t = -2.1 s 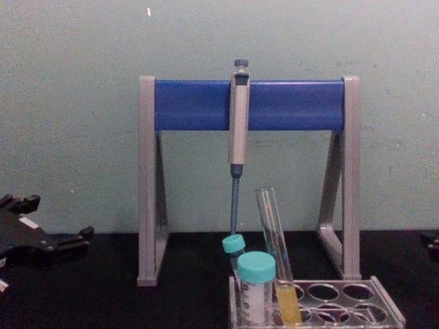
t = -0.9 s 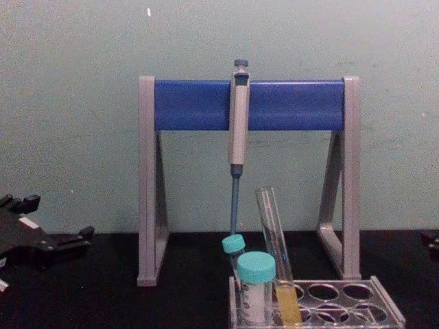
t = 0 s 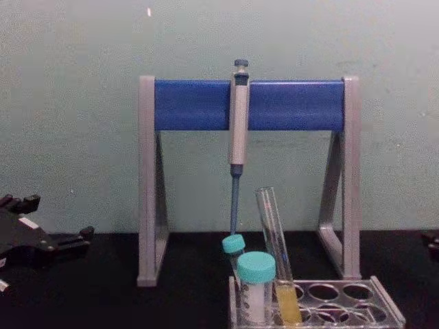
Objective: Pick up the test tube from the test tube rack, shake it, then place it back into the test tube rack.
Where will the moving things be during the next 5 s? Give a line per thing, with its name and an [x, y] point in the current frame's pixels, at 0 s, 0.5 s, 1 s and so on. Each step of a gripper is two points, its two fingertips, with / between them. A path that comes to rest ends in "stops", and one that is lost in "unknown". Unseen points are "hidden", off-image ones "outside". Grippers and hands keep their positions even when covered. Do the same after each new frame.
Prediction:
robot's right gripper: [427, 235]/outside [427, 235]/outside [414, 231]/outside [361, 216]/[407, 188] [300, 216]/[338, 190] [267, 241]/[302, 212] [252, 244]/[286, 215] [246, 239]/[280, 211] [239, 241]/[273, 212] [240, 248]/[274, 218] [238, 251]/[273, 220]

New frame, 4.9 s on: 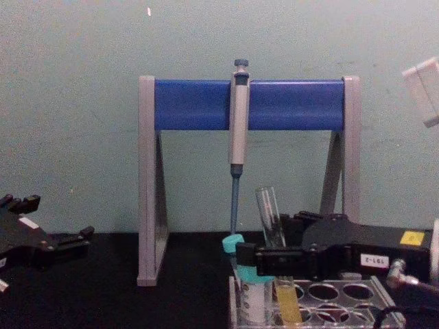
glass test tube with yellow liquid: [279, 260] [279, 260] [279, 260] [279, 260] [279, 260] [286, 253] [299, 242] [302, 217] [309, 173] [313, 160] [309, 167]
robot's right gripper: [239, 251]/[273, 220] [239, 251]/[272, 220] [245, 243]/[266, 225] [254, 237]/[262, 230] [254, 237]/[262, 230] [262, 222]/[270, 215] [279, 205]/[287, 199] [282, 170]/[290, 164] [294, 124]/[303, 121] [297, 119]/[307, 116] [294, 125]/[304, 122]

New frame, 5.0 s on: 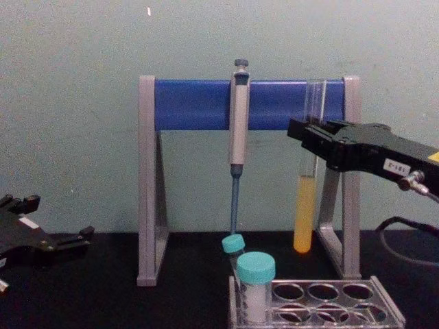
glass test tube with yellow liquid: [309, 167] [332, 171] [349, 185] [315, 176] [321, 174] [347, 192] [330, 201] [300, 173] [319, 165] [346, 168] [338, 189]
robot's right gripper: [294, 125]/[304, 122] [323, 125]/[334, 122] [326, 145]/[336, 141] [291, 132]/[301, 129] [304, 130]/[314, 127] [337, 149]/[347, 145] [306, 160]/[316, 155] [284, 128]/[294, 125] [303, 123]/[314, 120] [330, 126]/[340, 122] [317, 142]/[327, 137]

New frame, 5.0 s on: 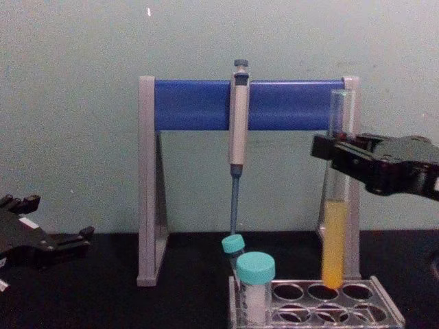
glass test tube with yellow liquid: [338, 189] [312, 161] [321, 151] [324, 151] [324, 153] [316, 170] [305, 199] [299, 216] [298, 233] [297, 247] [296, 255]
robot's right gripper: [317, 142]/[327, 137] [287, 113]/[298, 110] [307, 109]/[317, 107] [310, 108]/[320, 105] [309, 110]/[319, 107] [298, 123]/[306, 119] [285, 152]/[294, 147] [281, 169]/[289, 164] [279, 190]/[288, 184] [278, 209]/[287, 204] [277, 225]/[286, 220]

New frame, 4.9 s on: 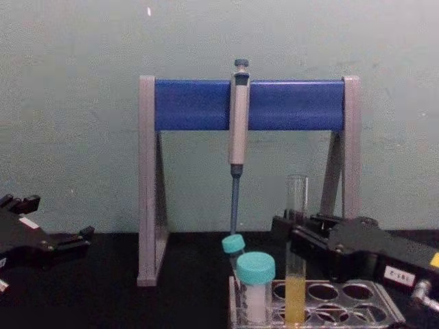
glass test tube with yellow liquid: [296, 254] [296, 256] [296, 258] [290, 258] [287, 259] stops
robot's right gripper: [277, 223]/[286, 217] [275, 230]/[284, 224] [277, 231]/[286, 225] [273, 232]/[287, 223] [263, 238]/[294, 218] [260, 241]/[298, 216] [311, 130]/[357, 111] [408, 157]/outside [401, 253]/outside [393, 285]/outside [392, 288]/outside

